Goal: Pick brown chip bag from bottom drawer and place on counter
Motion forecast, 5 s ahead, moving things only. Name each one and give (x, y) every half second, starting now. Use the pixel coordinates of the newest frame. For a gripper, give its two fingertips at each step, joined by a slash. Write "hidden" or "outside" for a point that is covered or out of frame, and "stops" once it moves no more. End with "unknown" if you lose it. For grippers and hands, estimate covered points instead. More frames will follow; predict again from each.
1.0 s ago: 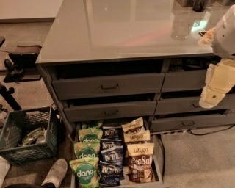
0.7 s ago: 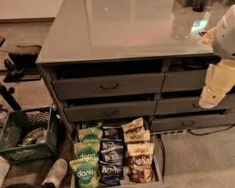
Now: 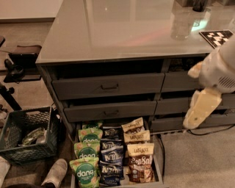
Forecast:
robot gripper with yellow fingers: (188, 127)/(189, 74) (180, 140)/(182, 90) (171, 153)/(175, 105) (163, 162)/(168, 117) (157, 164)/(162, 123) (150, 165)/(157, 128) (149, 165)/(156, 131) (151, 164)/(157, 132) (153, 163)/(158, 133) (151, 164)/(153, 135) (149, 165)/(149, 137)

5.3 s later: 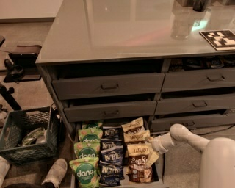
brown Late July chip bag: (140, 163) (140, 163) (140, 164) (140, 164) (140, 166) (140, 167) (140, 167) (140, 167) (142, 164) (148, 155) (153, 147)
robot gripper with yellow fingers: (147, 166)/(146, 138) (147, 167)/(147, 141) (145, 168)/(146, 143) (143, 166)/(144, 145) (141, 160)/(142, 148) (141, 160)/(141, 150) (140, 159)/(141, 153) (143, 160)/(144, 154) (149, 158)/(149, 152) (155, 149)/(155, 143) (162, 141)/(161, 135)

